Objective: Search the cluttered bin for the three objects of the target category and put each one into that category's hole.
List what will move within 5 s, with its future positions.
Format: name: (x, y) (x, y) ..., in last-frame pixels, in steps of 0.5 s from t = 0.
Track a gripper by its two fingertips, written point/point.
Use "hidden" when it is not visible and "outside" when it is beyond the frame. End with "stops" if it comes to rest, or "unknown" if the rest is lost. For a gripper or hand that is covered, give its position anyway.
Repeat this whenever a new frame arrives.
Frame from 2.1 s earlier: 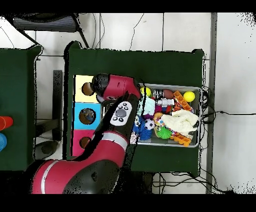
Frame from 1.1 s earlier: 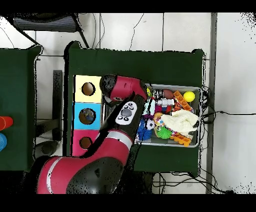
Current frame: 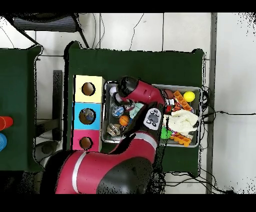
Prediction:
crushed clear plastic bottle: (118, 110) (118, 110) (118, 110) (117, 110) (115, 110) (114, 111) (114, 110) (112, 109) (110, 110) stops
gripper: (125, 104)/(128, 110) (125, 104)/(127, 110) (124, 104)/(126, 110) (123, 104)/(124, 110) (121, 108)/(122, 115) (119, 110)/(121, 116) (119, 108)/(120, 114) (116, 107)/(117, 113) (113, 107)/(114, 114) (113, 107)/(114, 113) (117, 109)/(118, 115)

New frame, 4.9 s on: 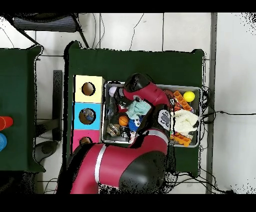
small orange basketball: (124, 121) (123, 120) (121, 118) (119, 116) stops
gripper: (115, 108)/(117, 114) (119, 112)/(121, 118) (121, 112)/(123, 119) (125, 94)/(127, 101) (123, 99)/(126, 106) (122, 105)/(127, 111) (125, 101)/(130, 107) (118, 103)/(123, 109) (108, 103)/(114, 109) (106, 97)/(112, 102) (106, 99)/(112, 104)

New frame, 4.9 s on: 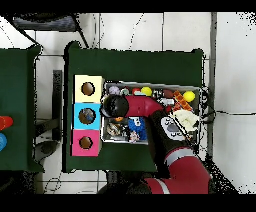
gripper: (106, 99)/(112, 104) (106, 99)/(112, 104) (107, 100)/(113, 104) (109, 103)/(116, 107) (110, 104)/(116, 108) (110, 106)/(116, 110) (109, 105)/(115, 109) (110, 100)/(115, 105) (111, 103)/(117, 107) stops

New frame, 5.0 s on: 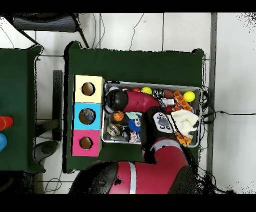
small orange basketball: (119, 116) (119, 116) (119, 116) (119, 116) (119, 116) (119, 116) (122, 122) (124, 121) stops
crumpled pink-white paper: (134, 137) (134, 137) (134, 137) (134, 137) (134, 137) (134, 137) (139, 138) stops
gripper: (112, 102)/(117, 106) (113, 100)/(118, 105) (112, 100)/(117, 106) (109, 100)/(114, 106) (109, 100)/(114, 105) (110, 100)/(115, 105) (110, 114)/(116, 119) (109, 123)/(115, 127) (111, 123)/(117, 126) (112, 121)/(118, 124) (112, 121)/(118, 124)

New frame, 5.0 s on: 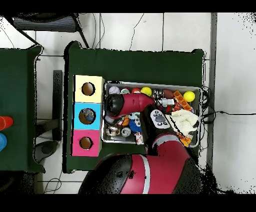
gripper: (112, 121)/(118, 124) (113, 118)/(118, 122) (114, 115)/(120, 119) (112, 112)/(117, 116) (112, 111)/(117, 115) (112, 111)/(117, 115) (111, 113)/(117, 118) (112, 112)/(117, 116) stops

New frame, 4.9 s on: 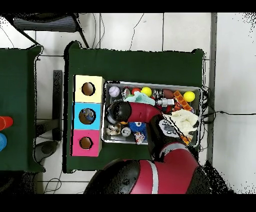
gripper: (112, 111)/(117, 116) (112, 111)/(118, 115) (112, 108)/(118, 112) (112, 105)/(118, 109) (112, 99)/(118, 104) (112, 97)/(117, 102) (111, 97)/(117, 101) (111, 96)/(117, 101) (113, 93)/(118, 98) (115, 88)/(121, 93) (117, 92)/(123, 97)

